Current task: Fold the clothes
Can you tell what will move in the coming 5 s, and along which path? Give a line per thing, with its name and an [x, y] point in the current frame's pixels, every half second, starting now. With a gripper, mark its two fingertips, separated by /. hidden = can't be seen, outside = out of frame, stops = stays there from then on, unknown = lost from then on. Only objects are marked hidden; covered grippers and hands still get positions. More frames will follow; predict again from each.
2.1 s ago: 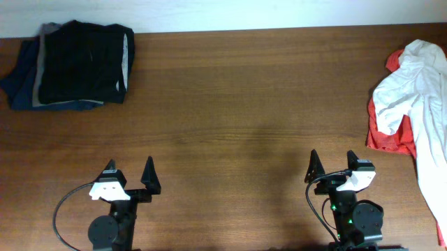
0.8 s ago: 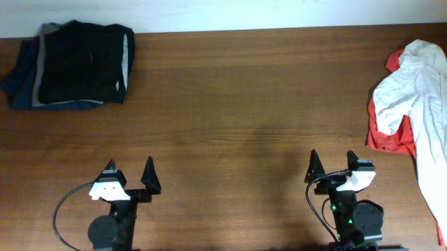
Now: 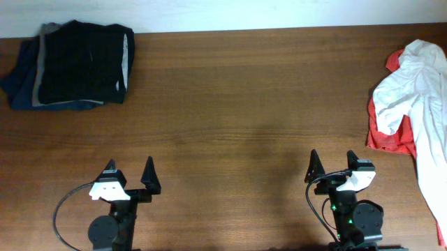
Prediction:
white T-shirt: [423, 110] [423, 110] [423, 110] [423, 110] [423, 110] [423, 110] [424, 110] [361, 112] [267, 114] [198, 115] [198, 115]
robot's right gripper: [315, 151]/[349, 152] [315, 151]/[349, 152] [289, 167]/[308, 151] [363, 46]/[404, 59] [377, 104]/[399, 112] [402, 92]/[403, 93] [381, 107]/[399, 116] [399, 103]/[399, 103] [277, 19]/[277, 19] [254, 113]/[291, 110] [207, 178]/[225, 170]

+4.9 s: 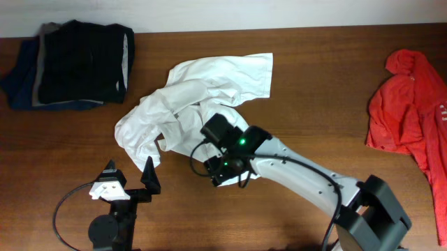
white T-shirt: [198, 115] [198, 115] [206, 112] [206, 112] [206, 112] [206, 112] [204, 112] [202, 111] [203, 112] stops
robot's left gripper: [112, 162]/[146, 159] [112, 162]/[146, 159] [113, 161]/[148, 159] [123, 143]/[159, 149] [108, 158]/[132, 146] [120, 176]/[142, 165] [127, 172]/[127, 172] stops
robot's right gripper: [213, 176]/[234, 166] [222, 179]/[222, 179] [350, 73]/[384, 91] [270, 113]/[306, 117] [257, 138]/[288, 142] [254, 145]/[284, 150] [238, 152]/[267, 153] [256, 123]/[265, 125] [229, 144]/[258, 145] [269, 92]/[273, 93] [253, 123]/[282, 126]

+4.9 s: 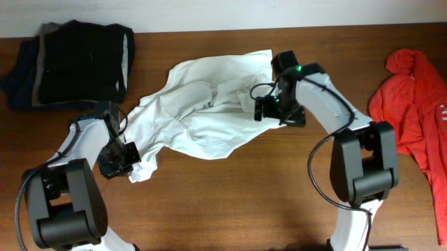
white T-shirt: [205, 109] [208, 117] [225, 119] [225, 119] [225, 119] [224, 118] [222, 119] [220, 119] [219, 119] [219, 119] [232, 116]
robot's left gripper: [129, 172]/[129, 172] [128, 180]/[128, 180] [120, 155]/[120, 155] [122, 159]/[122, 159] [122, 159]/[122, 159] [122, 159]/[122, 159] [121, 158]/[121, 158] [121, 157]/[121, 157] [121, 157]/[121, 157] [121, 157]/[121, 157] [121, 151]/[121, 151]
robot's right gripper: [257, 120]/[287, 125] [276, 137]/[277, 137] [263, 115]/[294, 117] [280, 138]/[293, 139] [270, 134]/[278, 135] [279, 119]/[305, 121] [293, 134]/[293, 134] [272, 129]/[303, 134] [291, 136]/[301, 138] [281, 137]/[291, 139] [311, 123]/[314, 123]

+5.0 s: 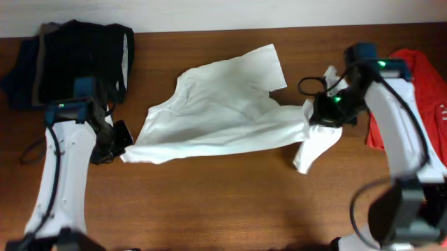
white T-shirt: [232, 116] [228, 119] [224, 123] [222, 124] [220, 124] [226, 121] [232, 122] [226, 132] stops
robot's left gripper: [121, 151]/[121, 151] [122, 142]/[122, 142] [124, 141]/[124, 141] [124, 141]/[124, 141] [124, 142]/[124, 142] [124, 142]/[124, 142] [113, 142]/[113, 142] [114, 143]/[114, 143] [113, 143]/[113, 143] [113, 143]/[113, 143] [111, 138]/[111, 138]
robot's right gripper: [311, 123]/[314, 123] [309, 134]/[323, 137] [298, 147]/[299, 147] [296, 138]/[305, 141] [287, 138]/[294, 140] [300, 139]/[300, 139] [335, 117]/[335, 117] [323, 126]/[335, 130] [291, 165]/[303, 168] [294, 161]/[303, 163] [315, 135]/[315, 135]

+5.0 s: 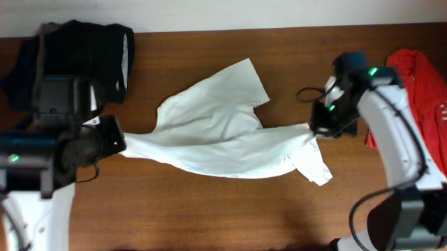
white T-shirt: [226, 131] [225, 138] [260, 51] [239, 97] [271, 100] [307, 103] [314, 136] [314, 136] [314, 135] [226, 129] [188, 137]
robot's left gripper: [111, 138]/[111, 138] [110, 66]/[110, 66] outside [75, 50]/[75, 50] outside [50, 49]/[51, 48] [235, 104]/[262, 115] [271, 129]/[289, 134] [274, 132]/[274, 132] [147, 41]/[147, 41] [95, 109]/[95, 109]
robot's right gripper: [315, 135]/[315, 135] [349, 46]/[350, 46] [431, 21]/[431, 21] [403, 63]/[403, 63] outside [419, 53]/[419, 54] [381, 74]/[406, 85] [375, 85]/[397, 95] [376, 89]/[396, 97] [364, 92]/[383, 99] [263, 107]/[295, 107]

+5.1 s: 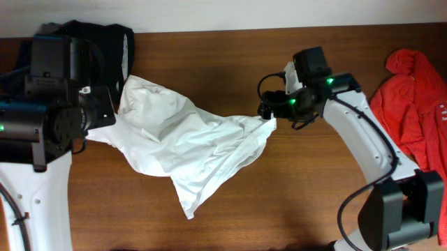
white T-shirt: [184, 139] [184, 139] [191, 136] [220, 121] [220, 121] [233, 125] [248, 129] [257, 146] [261, 153] [256, 152] [256, 152]
robot's left gripper: [92, 109]/[92, 109] [91, 109]/[91, 109] [91, 109]/[91, 109] [107, 115]/[107, 115] [102, 113]/[102, 113] [103, 116]/[103, 116] [113, 123]/[113, 123] [142, 166]/[173, 162] [175, 132]/[175, 132] [141, 138]/[141, 138] [170, 116]/[170, 116]
robot's right gripper: [259, 111]/[287, 114] [263, 113]/[279, 118] [287, 84]/[287, 84] [315, 77]/[346, 89] [274, 160]/[297, 161] [279, 160]/[287, 162] [353, 167]/[353, 167] [370, 160]/[402, 187] [365, 161]/[383, 175] [339, 152]/[362, 164] [313, 150]/[342, 161]

